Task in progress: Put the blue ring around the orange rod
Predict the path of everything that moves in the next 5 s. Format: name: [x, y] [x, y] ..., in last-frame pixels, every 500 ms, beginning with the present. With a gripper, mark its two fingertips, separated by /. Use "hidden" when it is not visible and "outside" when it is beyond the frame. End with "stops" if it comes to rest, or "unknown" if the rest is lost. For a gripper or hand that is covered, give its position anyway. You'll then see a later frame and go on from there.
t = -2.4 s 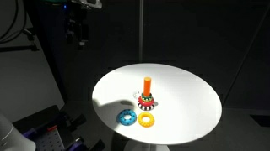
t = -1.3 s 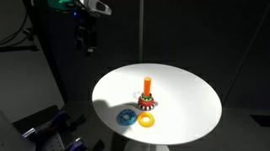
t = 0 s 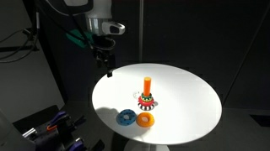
gripper: [109, 77]/[100, 69] [110, 80]/[102, 72] [121, 84]/[114, 76] [129, 90]/[121, 82] [132, 98]/[123, 90] [134, 100]/[124, 92] [133, 104]/[123, 96] [134, 110]/[124, 102] [132, 111]/[122, 103] [130, 113]/[120, 105] [129, 113]/[119, 106]

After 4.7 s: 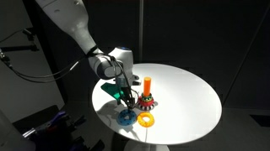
blue dotted ring: [127, 117] [127, 117] [127, 117] [128, 115] [132, 111] [134, 104] [137, 95] [141, 87] [145, 77] [148, 75] [151, 73]
gripper: [129, 113]/[119, 105] [128, 114]/[119, 106] [127, 115]/[119, 108] [126, 115]/[122, 112] [130, 112]/[126, 109] [131, 104]/[128, 101] [133, 96]/[129, 94] [138, 87]/[134, 85] [142, 78]/[138, 76] [146, 72]/[142, 70] [149, 73]/[145, 71]

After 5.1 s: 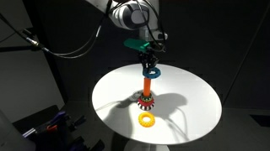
gripper: [149, 73]/[145, 71] [148, 74]/[144, 72] [146, 75]/[142, 73] stops

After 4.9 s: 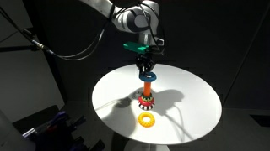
blue dotted ring: [148, 77] [148, 76] [147, 76] [147, 76] [147, 76] [146, 93] stops
gripper: [145, 77]/[141, 75] [145, 76]/[141, 74] [145, 76]/[141, 74] [144, 76]/[140, 74] [144, 77]/[140, 75] [146, 77]/[140, 74] [149, 76]/[138, 71] [147, 78]/[137, 73] [143, 79]/[132, 74] [140, 79]/[130, 74] [139, 81]/[129, 75]

